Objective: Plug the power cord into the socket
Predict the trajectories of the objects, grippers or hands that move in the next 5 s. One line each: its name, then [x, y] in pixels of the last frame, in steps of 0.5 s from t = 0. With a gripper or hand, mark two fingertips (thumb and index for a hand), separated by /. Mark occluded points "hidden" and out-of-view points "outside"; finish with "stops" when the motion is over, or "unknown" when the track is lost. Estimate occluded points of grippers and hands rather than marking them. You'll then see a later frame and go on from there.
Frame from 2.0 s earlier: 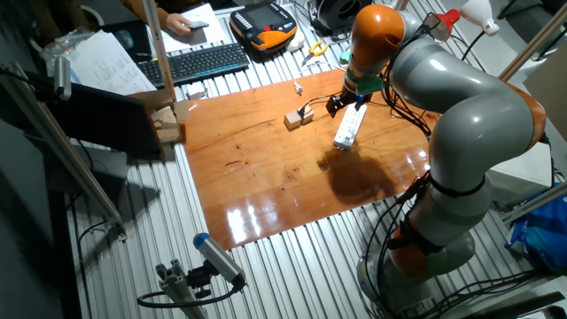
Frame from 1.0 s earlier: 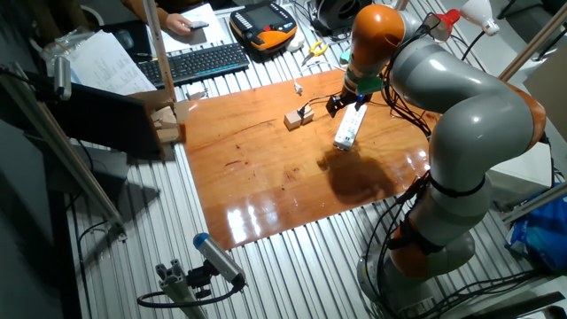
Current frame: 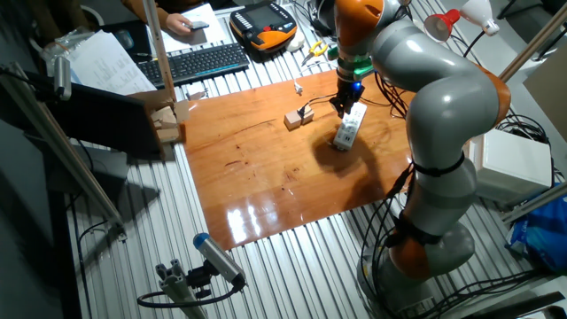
gripper: [340, 117]/[346, 114] [343, 115]/[343, 115] [343, 115]/[343, 115] [343, 115]/[343, 115] [343, 115]/[343, 115] [343, 115]/[343, 115] [343, 115]/[343, 115] [343, 115]/[343, 115] [336, 111]/[336, 111] [318, 108]/[318, 108] [317, 108]/[317, 108]

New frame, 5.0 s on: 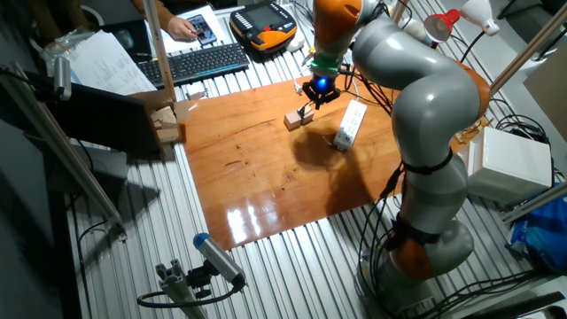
human hand: [196, 32]/[195, 38] [196, 32]/[195, 38] [187, 21]/[186, 27] [179, 21]/[179, 27] stops
gripper: [317, 108]/[317, 108] [317, 108]/[317, 108] [317, 108]/[317, 108] [316, 107]/[316, 107] [313, 106]/[313, 106] [308, 103]/[311, 106] [303, 100]/[312, 108] [303, 101]/[312, 109] stops

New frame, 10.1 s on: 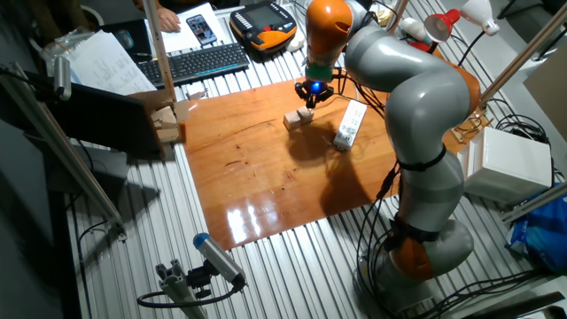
black power plug: [310, 105] [310, 105] [310, 105] [311, 105] [318, 103] [329, 100] [341, 100] [346, 103] stops
gripper: [308, 105]/[313, 106] [308, 105]/[313, 105] [308, 106]/[313, 105] [308, 106]/[313, 104] [315, 102]/[319, 100] [328, 102]/[332, 99] [340, 103]/[344, 100] [346, 107]/[349, 104] stops

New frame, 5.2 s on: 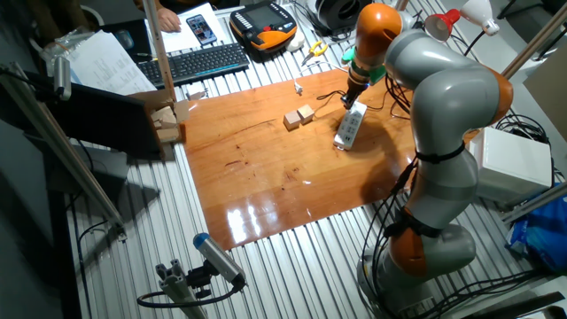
black power plug: [346, 105] [351, 104] [352, 104] [352, 104] [354, 103] [359, 101] [360, 102] [359, 105] stops
gripper: [346, 108]/[349, 105] [349, 107]/[352, 104] [350, 107]/[354, 104] [351, 107]/[354, 104] [352, 106]/[355, 103] [358, 104]/[361, 101] [358, 105]/[361, 103] [357, 109]/[360, 106] stops

